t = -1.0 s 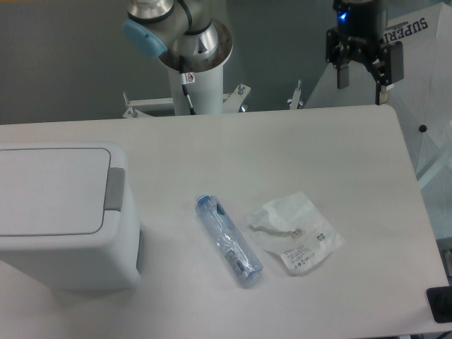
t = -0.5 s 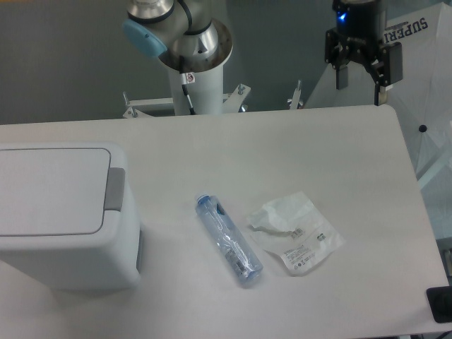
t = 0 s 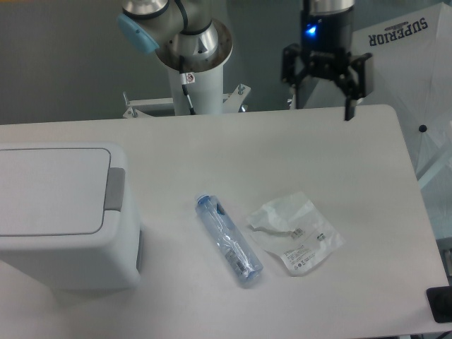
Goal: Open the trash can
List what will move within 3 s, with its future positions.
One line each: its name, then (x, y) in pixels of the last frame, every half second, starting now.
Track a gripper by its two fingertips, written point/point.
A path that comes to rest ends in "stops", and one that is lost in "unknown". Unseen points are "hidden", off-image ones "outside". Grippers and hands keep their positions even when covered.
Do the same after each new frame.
gripper: (352, 116)/(306, 106) (281, 140)/(228, 132) (196, 177)/(140, 166) (173, 196)/(118, 187) (171, 202)/(117, 193) stops

